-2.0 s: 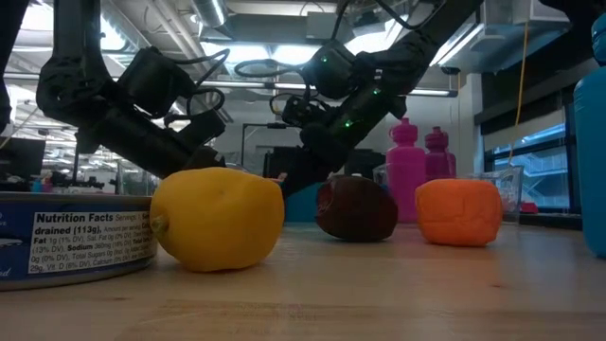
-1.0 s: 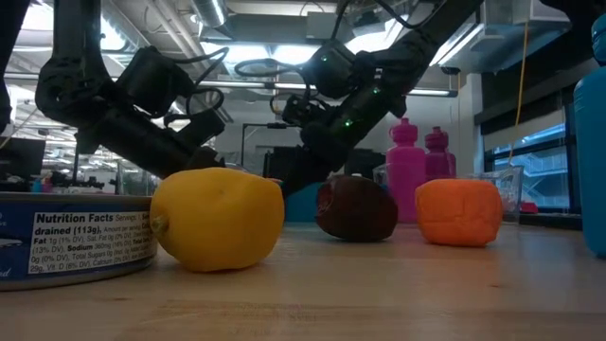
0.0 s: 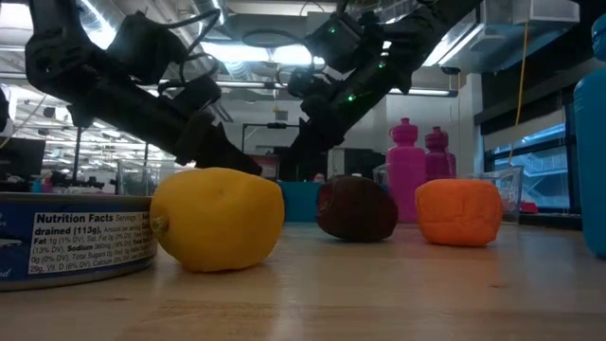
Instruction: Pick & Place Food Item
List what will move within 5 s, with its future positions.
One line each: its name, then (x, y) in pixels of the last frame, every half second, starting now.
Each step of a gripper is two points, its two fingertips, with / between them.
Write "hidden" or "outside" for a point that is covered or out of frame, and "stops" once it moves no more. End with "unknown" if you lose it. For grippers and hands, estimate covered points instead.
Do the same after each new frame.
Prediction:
small red-labeled pull-tab can: (254, 170) (251, 151) (219, 118) (200, 106) (203, 115) (217, 145) (226, 160) (221, 173) hidden hidden hidden
robot's left gripper: (247, 168)/(257, 168) (247, 145)/(258, 145) (212, 111)/(225, 109) (189, 101)/(209, 99) (191, 117)/(215, 116) (203, 146)/(229, 146) (211, 156)/(238, 157) (205, 162)/(233, 164) (199, 170)/(227, 168) (203, 167)/(231, 166) (201, 183)/(229, 182)
robot's right gripper: (281, 166)/(281, 166) (292, 171)/(292, 171) (299, 111)/(299, 112) (351, 83)/(351, 84) (367, 74)/(367, 75) stops

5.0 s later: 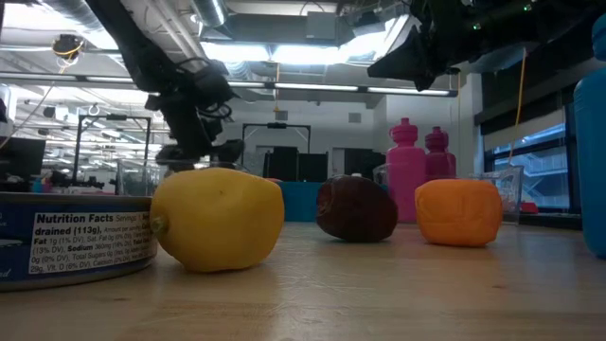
robot's left gripper: (201, 183)/(229, 182) (202, 191)/(231, 190) (206, 191)/(237, 188) (208, 193)/(240, 188) (212, 184)/(243, 178) (214, 183)/(243, 179) (211, 183)/(242, 179) (208, 187)/(238, 182) (203, 190)/(232, 188) (210, 185)/(239, 180) (206, 168)/(233, 164)

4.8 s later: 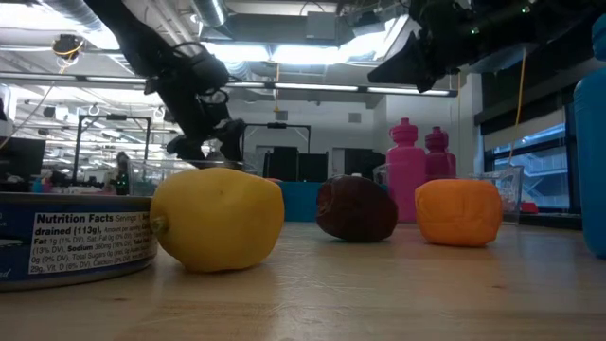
small red-labeled pull-tab can: hidden hidden hidden (233, 164) (235, 160) (236, 153) (233, 156) (227, 157) (220, 159) (226, 137) (239, 100)
robot's left gripper: (209, 171)/(237, 166) (208, 166)/(234, 164) (211, 166)/(235, 164) (224, 162)/(245, 157) (228, 158)/(248, 153) (226, 150)/(246, 146) (225, 154)/(244, 149) (226, 152)/(244, 148) (217, 155)/(235, 155) (214, 152)/(235, 152) (233, 119)/(246, 108)
robot's right gripper: (368, 79)/(368, 80) (323, 91)/(323, 91) (266, 110)/(266, 110) (252, 126)/(252, 126) (252, 139)/(252, 139) (251, 141)/(251, 141) (249, 130)/(249, 130) (253, 139)/(253, 139) (260, 103)/(260, 103) (302, 60)/(302, 60) (344, 74)/(344, 74)

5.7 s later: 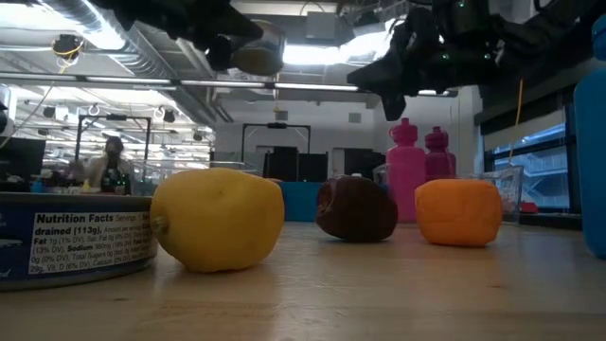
small red-labeled pull-tab can: (258, 48) (269, 57) (279, 59) (287, 57) (297, 53) (303, 51) (304, 51) (305, 50) (299, 54) stops
robot's left gripper: (263, 61)/(262, 34) (279, 60)/(281, 49) (275, 54)/(279, 55) (288, 46)/(294, 58) (303, 46)/(308, 62) (303, 43)/(308, 60) (291, 14)/(301, 27) (251, 19)/outside (264, 51)/(281, 11) (289, 59)/(305, 18) (291, 61)/(304, 29)
robot's right gripper: (346, 78)/(346, 79) (322, 52)/(314, 73) (320, 39)/(308, 87) (316, 28)/(304, 74) (314, 36)/(303, 78) (311, 46)/(305, 70) (313, 49)/(307, 72) (315, 45)/(308, 67) (308, 50)/(302, 70) stops

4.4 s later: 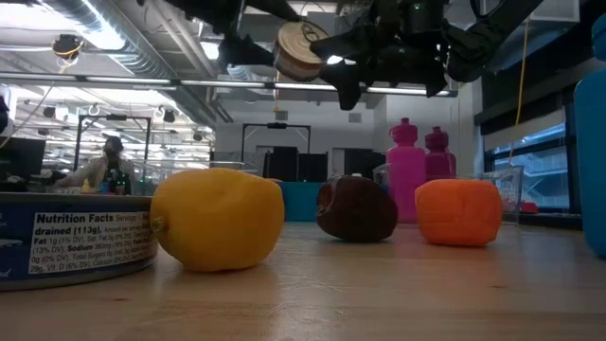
small red-labeled pull-tab can: (302, 51) (302, 55) (302, 55) (301, 60) (286, 70) (252, 101) (236, 127) (227, 153) (227, 175) hidden hidden
robot's left gripper: (283, 61)/(299, 21) (291, 62)/(305, 26) (293, 57)/(300, 40) (290, 63)/(296, 49) (273, 68)/(280, 60) (240, 99)/(247, 92) (220, 122)/(228, 116) (224, 149)/(234, 145) (211, 163)/(223, 159) (214, 181)/(226, 174) (219, 184)/(235, 175)
robot's right gripper: (311, 47)/(306, 66) (310, 51)/(306, 70) (310, 50)/(306, 69) (312, 45)/(305, 72) (328, 10)/(315, 45) (357, 21)/(358, 42) (381, 69)/(384, 89) (388, 80)/(390, 103) (390, 78)/(389, 102) stops

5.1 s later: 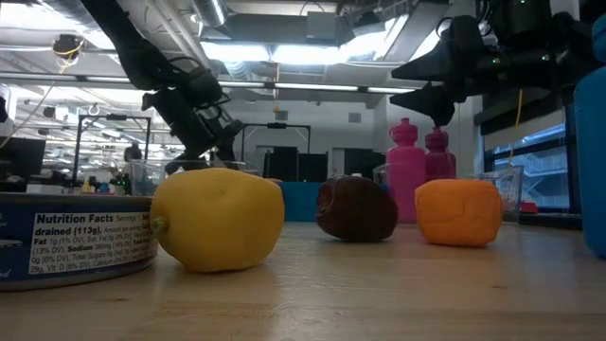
robot's left gripper: (219, 184)/(235, 175) (219, 182)/(236, 172) (219, 169)/(235, 159) (234, 154)/(242, 146) (235, 155)/(236, 153) (244, 157)/(244, 157) (237, 170)/(237, 170) (223, 179)/(223, 179) (228, 172)/(228, 172) (232, 119)/(232, 119) (200, 81)/(200, 81)

